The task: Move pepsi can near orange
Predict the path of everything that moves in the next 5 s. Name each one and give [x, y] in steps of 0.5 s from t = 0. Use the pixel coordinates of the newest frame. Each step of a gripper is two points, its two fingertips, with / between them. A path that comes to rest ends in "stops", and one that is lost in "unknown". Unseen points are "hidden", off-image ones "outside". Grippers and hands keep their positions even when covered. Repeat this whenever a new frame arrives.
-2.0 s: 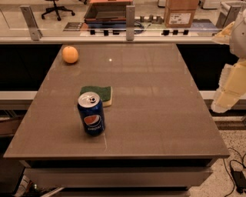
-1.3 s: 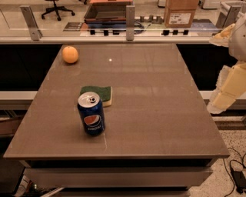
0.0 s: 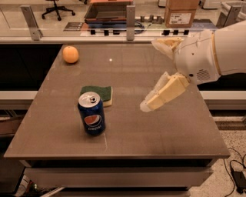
blue pepsi can: [91, 114] [91, 114] [91, 114] [91, 114] [91, 114] [91, 114] [91, 114] [91, 109] [90, 108] [89, 109] [95, 103]
robot gripper: [142, 108]/[153, 42] [123, 120]/[134, 55] [106, 128]/[119, 64] [93, 127]/[110, 66] [93, 127]/[110, 68] [91, 128]/[106, 75] [87, 126]/[100, 82] [85, 115]/[93, 90] [84, 114]/[93, 90] [83, 114]/[92, 90] [89, 108]/[99, 84]

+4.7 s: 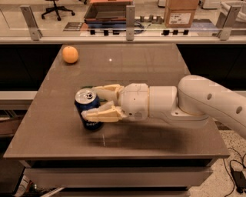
blue pepsi can: [89, 109] [99, 100] [110, 86] [122, 70] [134, 53] [132, 44] [130, 35] [122, 36] [116, 40] [111, 41] [105, 42]
robot gripper: [83, 115]/[91, 90] [93, 105]/[103, 81] [104, 89]/[114, 68] [115, 71]/[126, 52] [127, 53]/[138, 35] [125, 44]/[136, 28] [123, 35]/[134, 20] [117, 36]/[127, 22] [111, 39]/[121, 26] [105, 40]/[115, 27] [99, 41]/[109, 29]

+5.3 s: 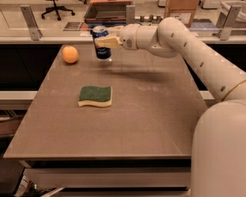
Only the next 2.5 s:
blue pepsi can: [101, 42] [95, 50] [93, 50] stops
robot gripper: [95, 42]/[105, 30] [88, 49]/[99, 37] [86, 49]/[96, 38] [84, 49]/[95, 37] [82, 51]/[95, 36] [80, 53]/[96, 34]

